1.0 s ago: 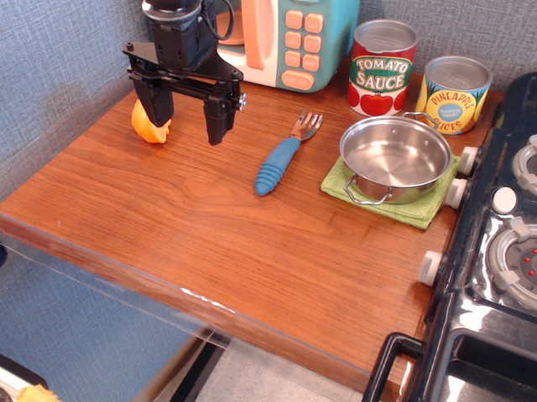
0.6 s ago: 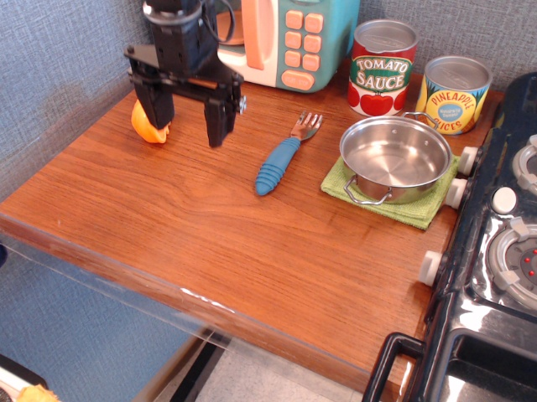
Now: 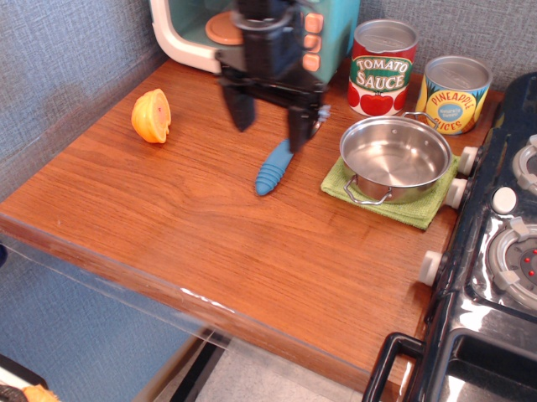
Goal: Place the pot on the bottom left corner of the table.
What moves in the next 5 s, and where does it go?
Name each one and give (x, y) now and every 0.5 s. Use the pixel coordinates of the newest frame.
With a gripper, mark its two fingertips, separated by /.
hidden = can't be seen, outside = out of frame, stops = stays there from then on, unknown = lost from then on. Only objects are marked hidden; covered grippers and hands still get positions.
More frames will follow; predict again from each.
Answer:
steel pot with two handles: (395, 159) (395, 159) (395, 159) (386, 160) (382, 164) (385, 163) (403, 147) (345, 128) (215, 147) (185, 167) (165, 178)
black robot gripper: (243, 130)/(296, 152) (298, 123)/(352, 142) (299, 147)/(352, 163) (319, 166)/(342, 168) (322, 169)/(337, 170) (325, 167)/(340, 168) (340, 149)/(354, 152) (287, 130)/(299, 133) (157, 149)/(169, 152) (128, 169)/(140, 173) (109, 178)/(122, 183)

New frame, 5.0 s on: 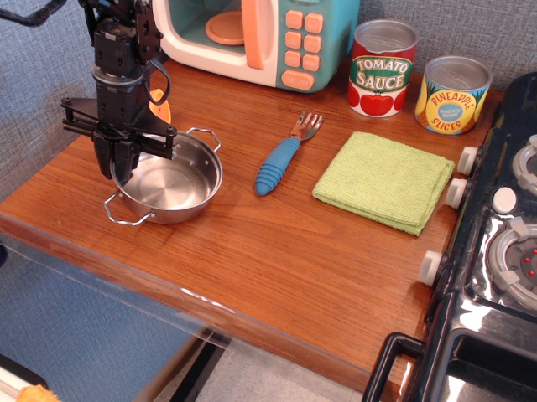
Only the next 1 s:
steel pot with two handles: (165, 178) (161, 181) (156, 184)
black robot gripper: (109, 178)/(122, 183) (112, 157)/(147, 168) (116, 137)/(171, 152)

